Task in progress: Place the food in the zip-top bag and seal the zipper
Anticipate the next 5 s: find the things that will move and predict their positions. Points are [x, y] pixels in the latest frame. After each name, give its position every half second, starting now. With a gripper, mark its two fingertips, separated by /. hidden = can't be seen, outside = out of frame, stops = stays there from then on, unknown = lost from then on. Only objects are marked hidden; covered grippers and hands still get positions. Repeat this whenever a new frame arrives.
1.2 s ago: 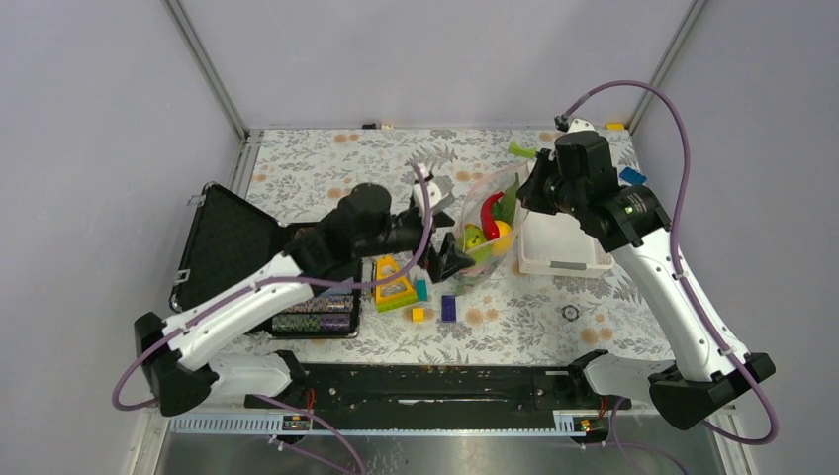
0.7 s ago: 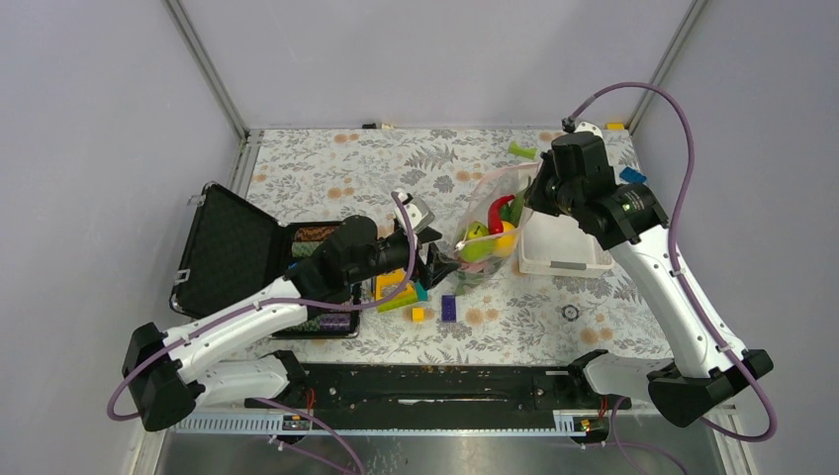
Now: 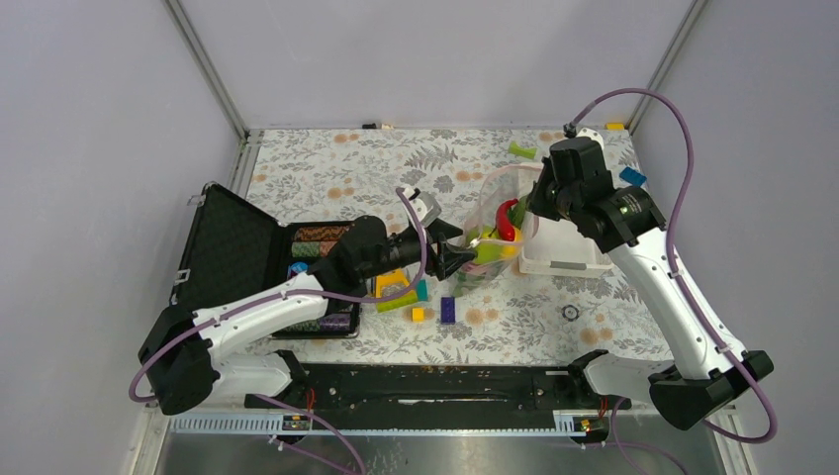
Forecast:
clear zip-top bag: [494, 230] [492, 231] [465, 261] [459, 264] [453, 274] [449, 281] stops
red chili pepper: [505, 219] [506, 218] [489, 226] [486, 230] [487, 239] [489, 245] [492, 247] [493, 248] [495, 249] [494, 250] [488, 250]
green pear: [486, 247] [484, 243] [471, 243] [468, 244] [465, 253] [463, 255] [463, 256] [462, 258] [461, 260] [458, 262] [453, 261]
yellow lemon: [507, 244] [506, 243] [487, 252] [484, 252] [483, 264] [479, 270] [479, 272] [478, 273] stops
red apple: [473, 260] [472, 259] [454, 275] [452, 273] [447, 281] [443, 285] [443, 285] [443, 286] [442, 286] [440, 287] [436, 288]
green leafy vegetable: [475, 274] [469, 276] [438, 303] [434, 299] [427, 302] [419, 306] stops
purple brick: [448, 308] [447, 310] [443, 332] stops
robot's left gripper: [463, 232]/[477, 253] [473, 237]/[474, 237] [462, 235]/[463, 236] [459, 237]/[459, 237] [454, 246]/[454, 247] [449, 247]/[449, 248] [445, 249]/[446, 250] [445, 250]/[446, 251] [444, 250]/[444, 251] [441, 252]/[442, 253] [426, 249]/[426, 250]
robot's right gripper: [529, 199]/[529, 199] [529, 199]/[529, 200] [527, 185]/[567, 181] [482, 217]/[502, 190] [472, 226]/[484, 203] [481, 233]/[495, 209] [471, 258]/[473, 219] [443, 255]/[440, 230] [437, 251]/[436, 242] [438, 252]/[438, 250] [452, 240]/[453, 238]

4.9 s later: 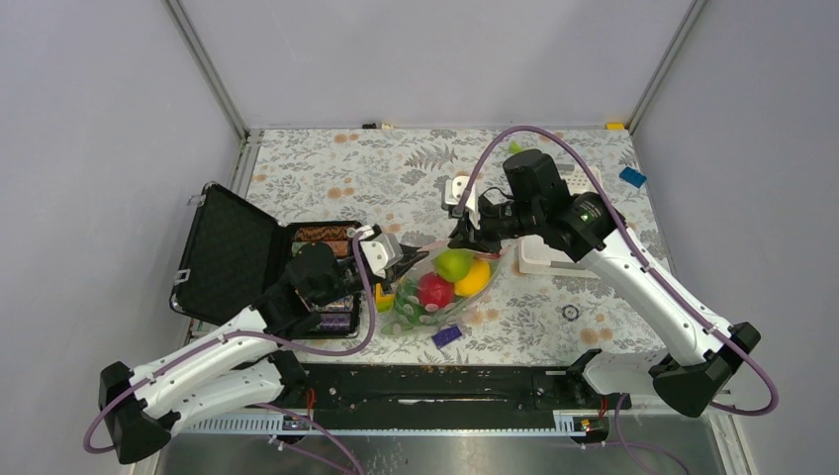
clear zip-top bag: [443, 283] [448, 276] [450, 270] [466, 243] [456, 256] [449, 249] [448, 237] [445, 210] [463, 185] [473, 168] [476, 168]
red chili pepper: [489, 253] [484, 240] [490, 234] [498, 225] [495, 229] [495, 217] [498, 203] [495, 186] [503, 159] [507, 146] [511, 147]
green pear: [454, 264] [451, 253] [448, 248] [453, 234] [453, 239] [448, 233] [448, 217] [445, 187] [459, 159] [466, 141] [469, 144]
yellow lemon: [472, 277] [473, 265] [471, 261] [485, 237] [477, 252] [472, 242] [470, 230] [463, 207] [477, 176] [486, 154] [490, 147]
red apple: [435, 290] [437, 283] [435, 282] [453, 259] [440, 268] [435, 261] [435, 247] [429, 219] [446, 188] [460, 165] [464, 154]
green leafy vegetable: [410, 304] [418, 304] [421, 301] [462, 266] [428, 282] [420, 275] [421, 265] [422, 243] [440, 220] [456, 197] [455, 185]
small yellow cube: hidden hidden hidden [418, 293] [392, 307] stops
yellow and green triangular toy: [389, 290] [389, 289] [389, 289] [396, 281] [392, 277] [392, 272] [391, 263] [387, 237] [385, 228] stops
robot's left gripper: [428, 250]/[429, 251] [415, 245]/[416, 245] [410, 242]/[410, 243] [419, 234]/[419, 234] [414, 225]/[415, 226] [410, 224]/[411, 225] [406, 203]/[407, 204] [405, 161]/[405, 161] [389, 145]/[424, 144] [377, 161]/[413, 159] [354, 181]/[391, 177]
robot's right gripper: [450, 242]/[450, 240] [480, 226]/[481, 223] [491, 219]/[492, 217] [487, 207]/[488, 205] [515, 210]/[516, 208] [531, 202]/[532, 200] [531, 193]/[533, 191] [520, 180]/[522, 178] [524, 140]/[526, 139] [513, 127]/[536, 119] [521, 128]/[561, 127]

